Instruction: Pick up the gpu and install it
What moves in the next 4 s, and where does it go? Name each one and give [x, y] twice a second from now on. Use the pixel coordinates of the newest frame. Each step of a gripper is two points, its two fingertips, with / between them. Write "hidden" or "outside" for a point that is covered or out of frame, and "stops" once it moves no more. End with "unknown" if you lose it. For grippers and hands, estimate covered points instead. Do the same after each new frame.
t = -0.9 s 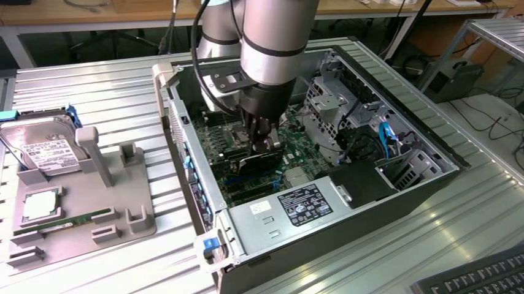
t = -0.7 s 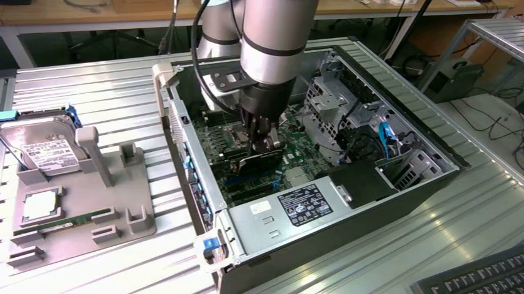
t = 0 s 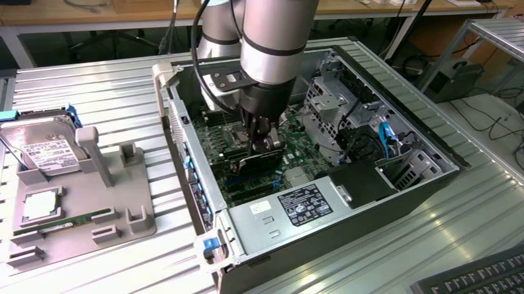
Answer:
gripper: [253, 152]/[253, 152] [253, 152]/[253, 152] [251, 151]/[251, 152] [248, 154]/[248, 154] [247, 156]/[247, 157] [247, 158]/[247, 158] [247, 159]/[247, 160] [247, 161]/[247, 161] [247, 156]/[247, 156]

